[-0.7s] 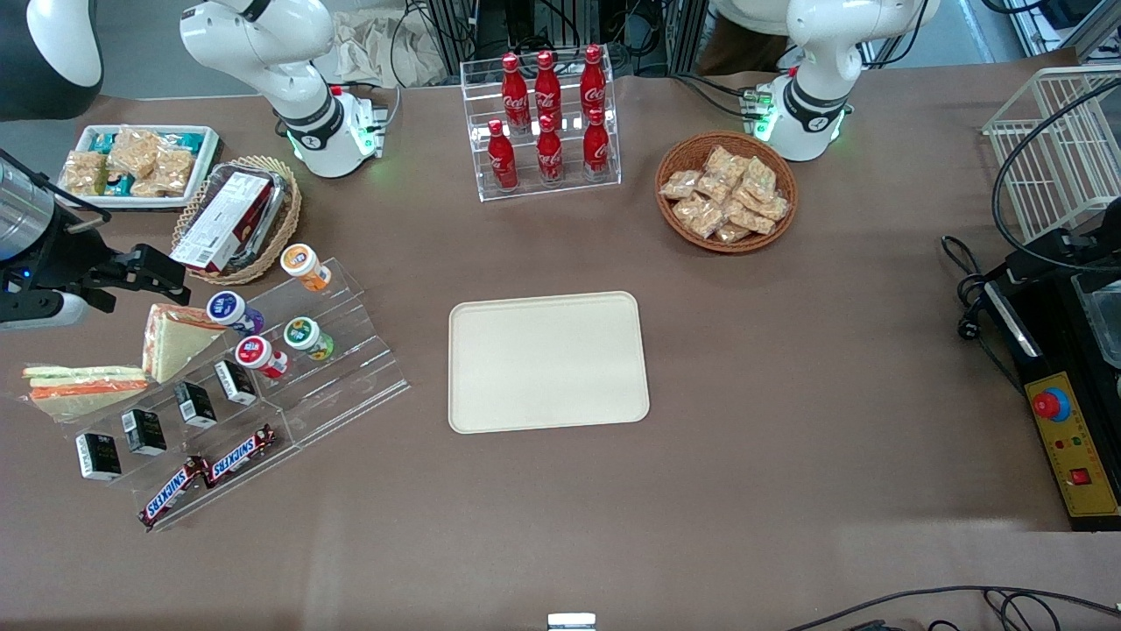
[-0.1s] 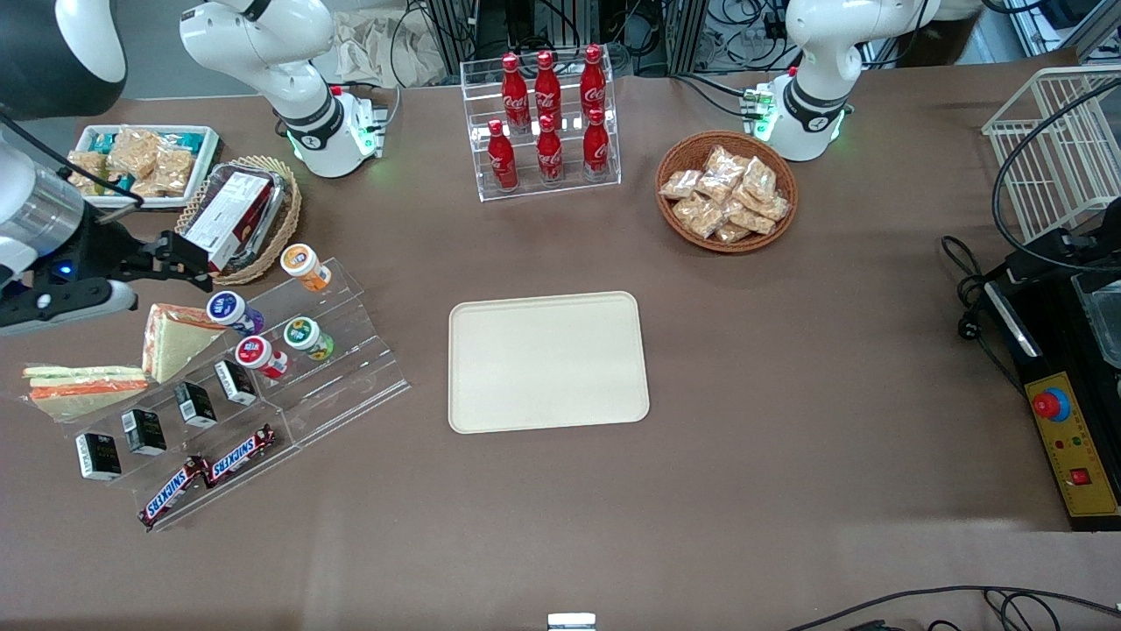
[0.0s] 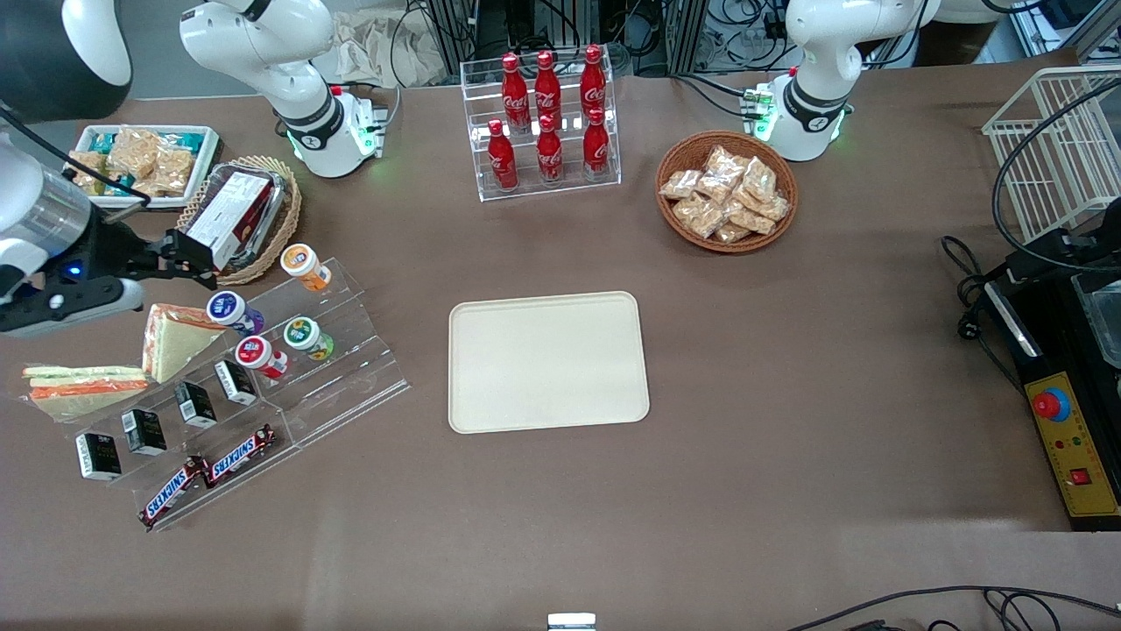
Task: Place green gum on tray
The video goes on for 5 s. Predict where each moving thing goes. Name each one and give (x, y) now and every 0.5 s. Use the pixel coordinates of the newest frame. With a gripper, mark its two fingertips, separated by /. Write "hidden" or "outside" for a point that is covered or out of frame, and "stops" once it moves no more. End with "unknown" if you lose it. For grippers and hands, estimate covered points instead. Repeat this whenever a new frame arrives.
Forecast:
green gum bottle: (308, 337) (308, 337) (308, 337) (308, 337) (308, 337) (308, 337) (308, 337) (311, 337) (317, 324) (326, 294) (335, 263)
gripper: (146, 303)/(213, 284) (193, 309)/(248, 277) (256, 321)/(304, 290) (287, 329)/(331, 299) (289, 334)/(332, 304) (284, 344)/(325, 314) (288, 348)/(329, 318) (298, 346)/(327, 325) (295, 350)/(321, 332) (241, 324)/(273, 303) (240, 265)/(280, 249)

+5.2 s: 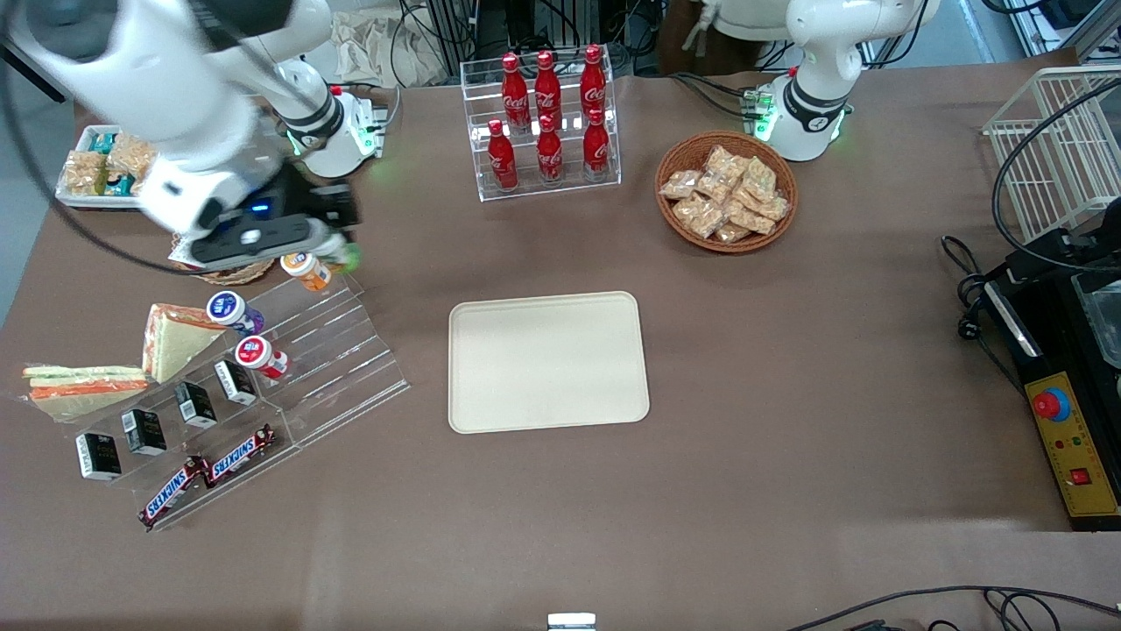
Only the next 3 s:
green gum bottle: (338, 251) (391, 274) (443, 297) (486, 318) (483, 328) stops
gripper: (310, 247)/(350, 238) (438, 273)/(475, 272) (471, 298)/(501, 298) (471, 313)/(499, 314) (464, 321)/(498, 322) (458, 327)/(502, 329) (450, 296)/(503, 296)

